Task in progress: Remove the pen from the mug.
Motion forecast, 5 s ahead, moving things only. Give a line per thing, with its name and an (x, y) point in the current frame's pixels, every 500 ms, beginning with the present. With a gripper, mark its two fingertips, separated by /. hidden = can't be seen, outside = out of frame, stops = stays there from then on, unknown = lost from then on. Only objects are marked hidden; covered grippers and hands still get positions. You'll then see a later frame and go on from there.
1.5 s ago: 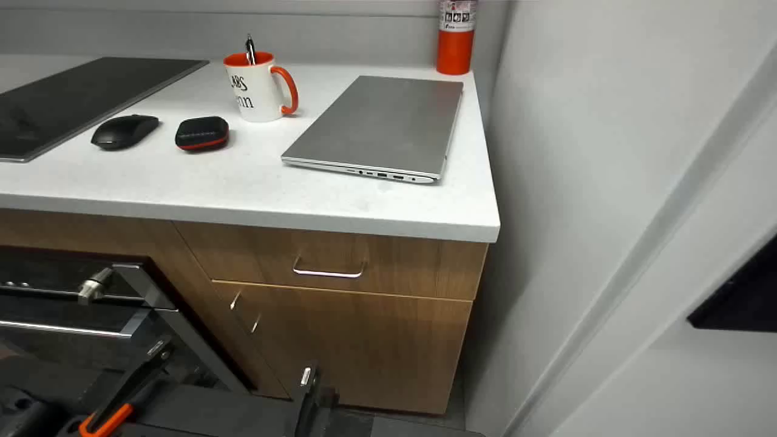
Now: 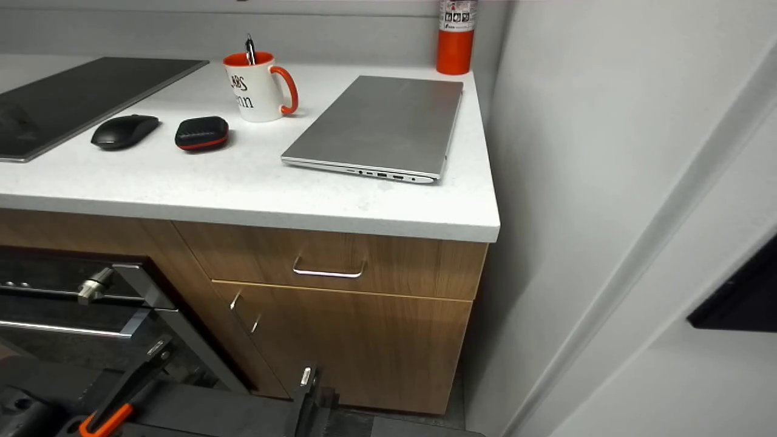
black pen: (254, 74) (254, 74) (254, 74) (254, 74) (254, 74) (254, 74) (254, 74) (254, 74) (252, 72) (246, 66) (236, 35)
black robot gripper: outside outside (223, 19)/(287, 29) (216, 24)/(277, 34) (216, 27)/(278, 35) (217, 30)/(276, 39) (218, 34)/(274, 43) (220, 38)/(271, 46) (236, 43)/(261, 47) (246, 40)/(257, 43) outside

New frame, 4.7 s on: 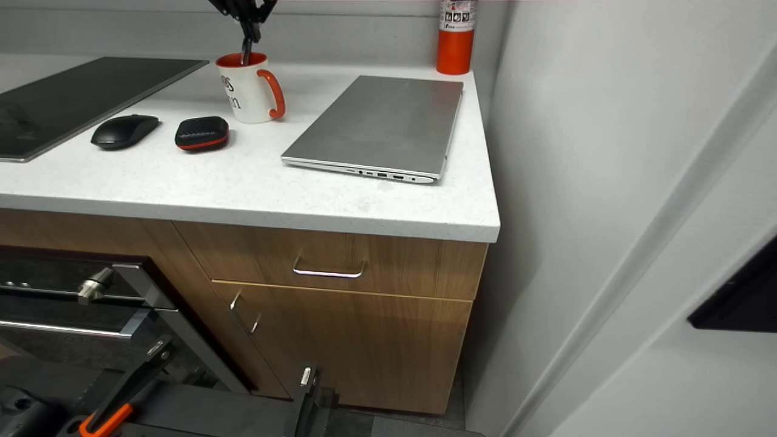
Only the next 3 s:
black pen: (244, 64) (235, 22) (262, 10) (266, 72) (259, 118) (265, 138) (277, 148)
black robot gripper: (249, 39)/(256, 41) outside outside (278, 64)/(287, 67) (277, 89)/(285, 93) (279, 106)/(294, 109) (277, 103)/(307, 108)

